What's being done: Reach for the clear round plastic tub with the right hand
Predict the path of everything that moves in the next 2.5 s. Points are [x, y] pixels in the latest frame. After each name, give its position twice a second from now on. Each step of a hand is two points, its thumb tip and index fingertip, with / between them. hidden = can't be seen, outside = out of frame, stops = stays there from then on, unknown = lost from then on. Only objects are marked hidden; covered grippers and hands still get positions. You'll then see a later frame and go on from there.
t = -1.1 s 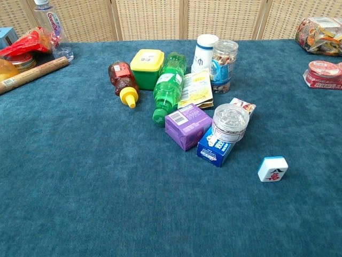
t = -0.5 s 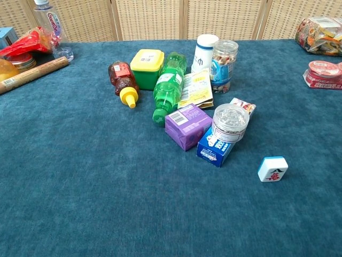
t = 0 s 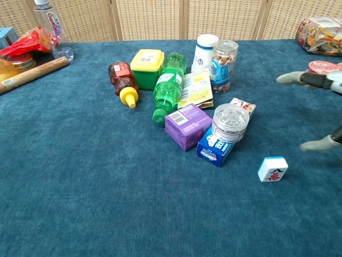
clear round plastic tub: [230, 123] [230, 123] [230, 123] [230, 123] [236, 130] [236, 117]
right robot hand: [301, 147]/[277, 80] [263, 144]/[241, 78] [243, 146]/[223, 81] [232, 146]/[215, 82] [233, 143]/[223, 107] [233, 130]/[223, 97]

